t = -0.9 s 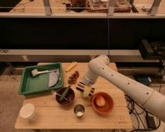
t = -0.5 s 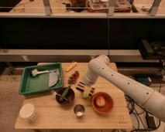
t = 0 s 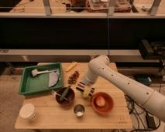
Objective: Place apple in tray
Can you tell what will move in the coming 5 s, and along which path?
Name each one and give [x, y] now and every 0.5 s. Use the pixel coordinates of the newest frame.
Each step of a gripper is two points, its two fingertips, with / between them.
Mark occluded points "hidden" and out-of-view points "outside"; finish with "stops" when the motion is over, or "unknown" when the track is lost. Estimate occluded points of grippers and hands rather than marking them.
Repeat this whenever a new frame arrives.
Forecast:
robot's right gripper: [84, 80]/[85, 95] [84, 80]/[85, 95] [84, 80]/[85, 95] [84, 80]/[85, 95] [88, 77]/[88, 93] [95, 77]/[94, 93] [98, 84]/[97, 100] [100, 84]/[99, 100] [104, 88]/[103, 103] [103, 94]/[103, 106] [103, 96]/[103, 109]

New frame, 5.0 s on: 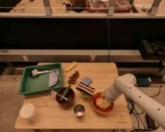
red-yellow apple: [100, 102] [99, 103] [99, 103] [98, 103] [99, 99] [98, 88] [88, 77] [72, 73] [56, 74] [48, 77] [46, 80]
robot's right gripper: [103, 96]/[103, 109] [102, 98]/[102, 111] [100, 98]/[101, 111] [99, 99]/[99, 109] [100, 98]/[100, 106] [102, 86]/[102, 94] [90, 75]/[89, 83] [72, 71]/[71, 79] [55, 71]/[56, 78] [46, 73]/[49, 85] [45, 75]/[49, 86]

